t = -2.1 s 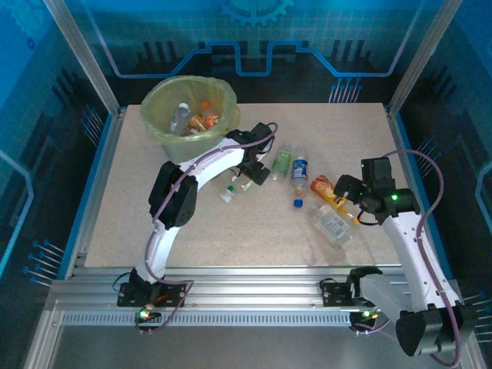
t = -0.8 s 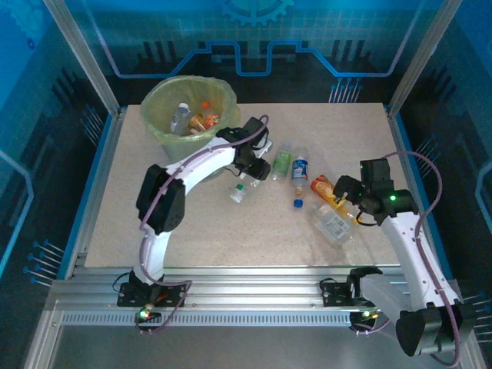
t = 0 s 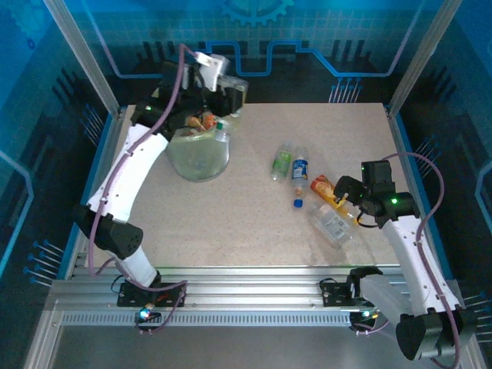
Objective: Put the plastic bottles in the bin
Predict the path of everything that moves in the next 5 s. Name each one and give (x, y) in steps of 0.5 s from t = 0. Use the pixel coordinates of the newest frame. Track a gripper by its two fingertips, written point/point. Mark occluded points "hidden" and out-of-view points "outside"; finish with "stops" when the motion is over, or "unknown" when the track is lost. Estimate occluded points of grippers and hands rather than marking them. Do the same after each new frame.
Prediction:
clear bottle with green neck band: (229, 106) (194, 86) (189, 98) (192, 112) stops
robot's left gripper: (228, 91)/(241, 90) (183, 65)/(197, 62) (186, 86)/(201, 85) (183, 99)/(205, 97) (182, 97)/(205, 93) (182, 91)/(209, 83) (246, 117)/(273, 115) (268, 146)/(294, 145) (271, 155)/(294, 153) (273, 155)/(294, 155) (271, 158)/(290, 157)

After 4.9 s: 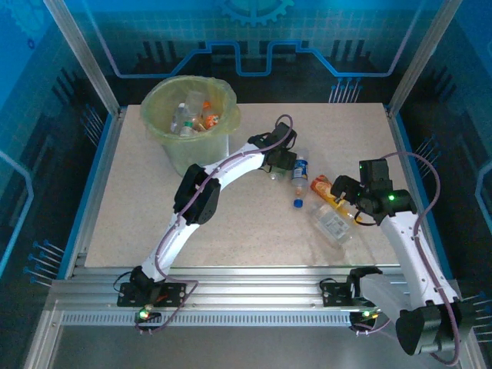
green-label bottle: (281, 161) (278, 160) (275, 157) (279, 143) (279, 102) (220, 84) (179, 92) (170, 107) (170, 112) (170, 115) (171, 117)
robot's left gripper: (271, 157)/(291, 157) (268, 158)/(286, 157) (266, 162)/(281, 161) (276, 146)/(290, 145) (277, 107)/(294, 108) (213, 90)/(231, 88) (162, 101)/(180, 96) (162, 113)/(179, 109) (159, 112)/(183, 107) (157, 103)/(184, 95) (203, 113)/(231, 106)

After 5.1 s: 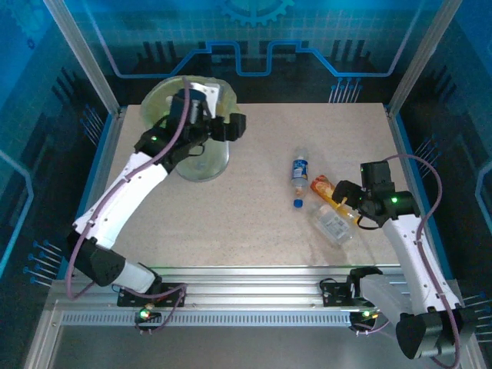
blue-label bottle with blue cap: (300, 176) (300, 176) (299, 176) (298, 176) (297, 175) (291, 171) (264, 141) (223, 95) (186, 84) (173, 89) (178, 99)
robot's left gripper: (214, 118)/(242, 112) (266, 136)/(292, 132) (286, 157)/(308, 153) (291, 171)/(312, 167) (288, 176)/(307, 174) (287, 174)/(299, 174) (291, 131)/(303, 132) (224, 84)/(237, 84) (173, 84)/(185, 80) (172, 97)/(184, 92) (169, 108)/(190, 100)

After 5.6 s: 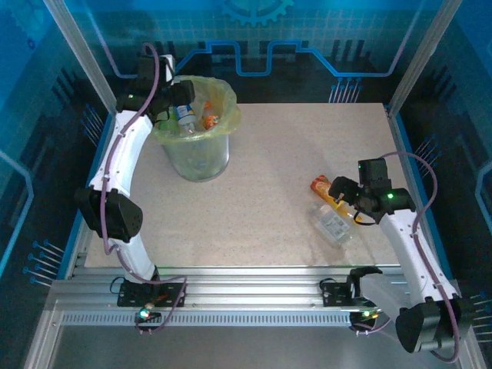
wide clear bottle with white label: (332, 224) (332, 224) (332, 224) (331, 223) (323, 221) (315, 219) (307, 216) (300, 213) (293, 210) (289, 208) (289, 208)
robot's left gripper: (168, 93)/(187, 84) (174, 91)/(185, 85) (172, 95)/(188, 87) (163, 92)/(187, 78) (213, 123)/(238, 118) (237, 145)/(263, 149) (231, 152)/(258, 151) (225, 158)/(253, 154) (250, 175)/(278, 173) (278, 199)/(306, 202) (278, 207)/(305, 211)
robot's right gripper: (338, 186)/(364, 201) (338, 186)/(364, 201) (338, 192)/(365, 207) (341, 206)/(363, 224) (337, 210)/(358, 229) (326, 210)/(347, 227) (299, 217)/(322, 230) (276, 208)/(302, 215) (312, 190)/(338, 202) (333, 187)/(358, 203) (333, 188)/(357, 203)

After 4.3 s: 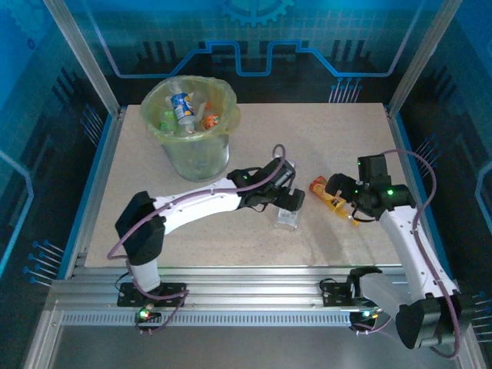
wide clear bottle with white label: (289, 208) (289, 208) (289, 207) (288, 205) (285, 200) (267, 106) (219, 84) (205, 89) (203, 97) (202, 105) (202, 110)
robot's left gripper: (272, 192)/(300, 193) (279, 205)/(306, 209) (278, 207)/(304, 212) (276, 206)/(302, 211) (272, 204)/(294, 209) (250, 120)/(277, 120) (202, 86)/(228, 81) (184, 98)/(213, 92) (187, 101)/(216, 94) (194, 108)/(218, 100) (188, 108)/(216, 97)

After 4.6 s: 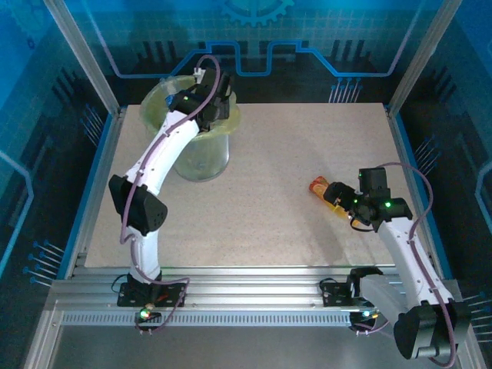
clear bottle with green neck band: hidden hidden hidden hidden hidden (191, 116) (191, 116) (191, 116) (191, 116) (201, 116) (221, 118)
green-label bottle: hidden hidden hidden hidden hidden (168, 120) (168, 120) (168, 120) (168, 120) (177, 120) (196, 120)
blue-label bottle with blue cap: (175, 108) (176, 108) (177, 108) (178, 108) (179, 108) (179, 108) (179, 108) (179, 108) (179, 108) (189, 108) (209, 110)
wide clear bottle with white label: (202, 107) (202, 111) (202, 115) (201, 116) (201, 116) (201, 116) (201, 116) (201, 116) (202, 116) (212, 117) (232, 119)
orange bottle with yellow cap: (332, 199) (332, 199) (332, 199) (332, 199) (331, 200) (322, 201) (318, 201) (318, 200) (319, 194) (310, 157) (281, 114)
bin with yellow-green liner: (192, 127) (192, 127) (192, 127) (192, 127) (192, 127) (192, 127) (192, 127) (192, 127) (193, 127) (202, 127) (220, 129)
robot's left gripper: (193, 108)/(217, 100) (187, 106)/(215, 94) (186, 93)/(206, 84) (186, 102)/(202, 94) (183, 102)/(205, 92) (163, 92)/(192, 75) (145, 104)/(172, 85) (114, 111)/(127, 85) (143, 104)/(148, 89) (157, 101)/(161, 90) (181, 104)/(184, 95)
robot's right gripper: (331, 191)/(354, 207) (331, 190)/(355, 206) (332, 185)/(357, 198) (332, 186)/(355, 199) (324, 187)/(347, 199) (313, 193)/(335, 202) (305, 196)/(328, 199) (306, 193)/(320, 193) (308, 180)/(322, 181) (304, 144)/(318, 145) (266, 89)/(280, 89)

